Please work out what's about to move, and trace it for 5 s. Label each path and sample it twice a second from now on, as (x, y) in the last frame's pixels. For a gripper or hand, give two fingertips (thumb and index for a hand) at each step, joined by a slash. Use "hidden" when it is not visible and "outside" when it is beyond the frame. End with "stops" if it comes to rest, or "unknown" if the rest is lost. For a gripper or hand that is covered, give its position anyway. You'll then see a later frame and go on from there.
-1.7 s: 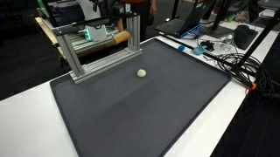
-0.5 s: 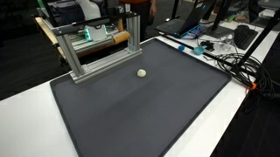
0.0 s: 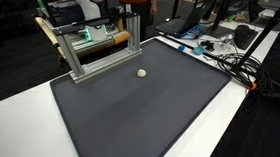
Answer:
gripper: outside outside outside (110, 1)/outside (111, 3)/(127, 1) (113, 9)/(128, 7) (112, 12)/(126, 10) (114, 13)/(124, 12) (113, 12)/(123, 11) (114, 12)/(123, 11) (110, 12)/(123, 11)

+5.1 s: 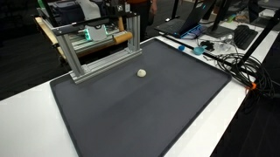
gripper: (111, 12)/(123, 11) (113, 12)/(123, 11) (113, 10)/(124, 8) (112, 9)/(124, 7) (111, 7)/(127, 5) (112, 9)/(126, 8) (113, 12)/(123, 10) stops

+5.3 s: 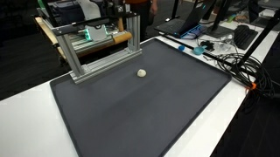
wooden dough roller: (122, 30) (126, 28) (136, 34) (141, 43) (142, 50) (143, 56) (143, 59) (143, 62) (143, 63) (144, 63) (146, 63)
human hand: (152, 12)/(154, 15) (151, 11)/(153, 14) (160, 13)/(163, 17) (167, 16)/(169, 19) stops
gripper: (114, 11)/(122, 10) (115, 4)/(124, 3) (132, 10)/(141, 9) (138, 21)/(146, 20) (141, 31)/(149, 29) (139, 43)/(147, 41) (140, 47)/(148, 46) (141, 50)/(149, 48) (141, 50)/(149, 48) (143, 51)/(151, 49) (144, 53)/(153, 51)

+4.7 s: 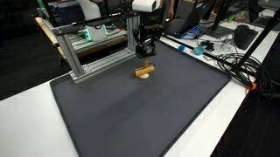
wooden dough roller: (144, 63) (147, 63) (150, 63) (148, 63) (145, 63) (142, 62) (140, 60) (145, 48) (146, 38) (147, 47) (143, 58)
gripper: (143, 51)/(151, 49) (146, 54)/(154, 53) (146, 47)/(155, 45) (147, 49)/(155, 47) (144, 52)/(152, 50) (141, 50)/(148, 48) (138, 50)/(145, 48) (140, 30)/(149, 28) (139, 19)/(150, 18) (145, 30)/(154, 31) (140, 43)/(147, 47)

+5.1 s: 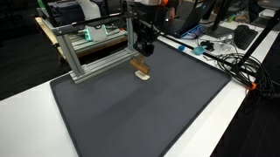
wooden dough roller: (141, 60) (143, 63) (145, 65) (146, 66) (144, 67) (139, 71) (134, 75) (132, 75) (137, 69) (143, 64) (141, 62)
gripper: (139, 44)/(146, 48) (143, 47)/(149, 51) (141, 49)/(148, 53) (144, 50)/(150, 53) (142, 51)/(148, 54) (141, 51)/(147, 55) (137, 54)/(143, 58) (131, 58)/(137, 62) (135, 50)/(144, 52) (142, 48)/(151, 50) (138, 49)/(146, 50)

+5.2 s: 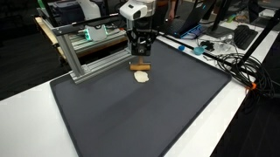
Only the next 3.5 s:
wooden dough roller: (140, 61) (144, 49) (133, 34) (132, 32) (129, 27) (128, 24) (126, 25) (122, 28)
human hand: (169, 17)/(171, 21) (169, 18)/(171, 21) (169, 18)/(171, 21) (163, 13)/(165, 16) stops
gripper: (137, 49)/(145, 50) (138, 31)/(148, 30) (125, 11)/(136, 11) (122, 11)/(131, 9) (121, 4)/(130, 3) outside (117, 5)/(125, 4) (115, 8)/(123, 7)

